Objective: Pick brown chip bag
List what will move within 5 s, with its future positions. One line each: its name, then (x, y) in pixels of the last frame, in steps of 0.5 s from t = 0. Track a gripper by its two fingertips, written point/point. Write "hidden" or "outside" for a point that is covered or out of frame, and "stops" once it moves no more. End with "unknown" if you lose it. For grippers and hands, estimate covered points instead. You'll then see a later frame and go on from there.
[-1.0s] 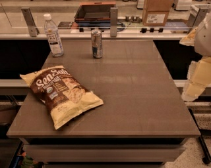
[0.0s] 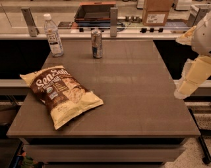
robot gripper with yellow fingers: (178, 95)/(177, 40) (157, 96)/(159, 47) (136, 96)/(141, 53) (120, 94)/(132, 59) (106, 94)/(125, 62) (95, 95)/(119, 64) (89, 96)/(113, 64) (88, 96)/(113, 64) (81, 103)/(106, 70) (67, 113)/(91, 77) (54, 116)/(78, 80)

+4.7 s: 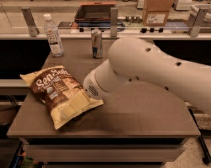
brown chip bag: (61, 94) (58, 94) (55, 94) (53, 94) (49, 94) (49, 93) (49, 93) (52, 91) (64, 79) (75, 67) (77, 59)
robot gripper with yellow fingers: (62, 116)/(86, 80) (50, 117)/(75, 80) (38, 117)/(63, 80) (40, 114)/(56, 86) (43, 109)/(49, 94) (44, 108)/(49, 94) (44, 107)/(49, 93) (48, 103)/(53, 90) (61, 89)/(66, 78) (74, 75)/(79, 66) (76, 66)/(82, 57)

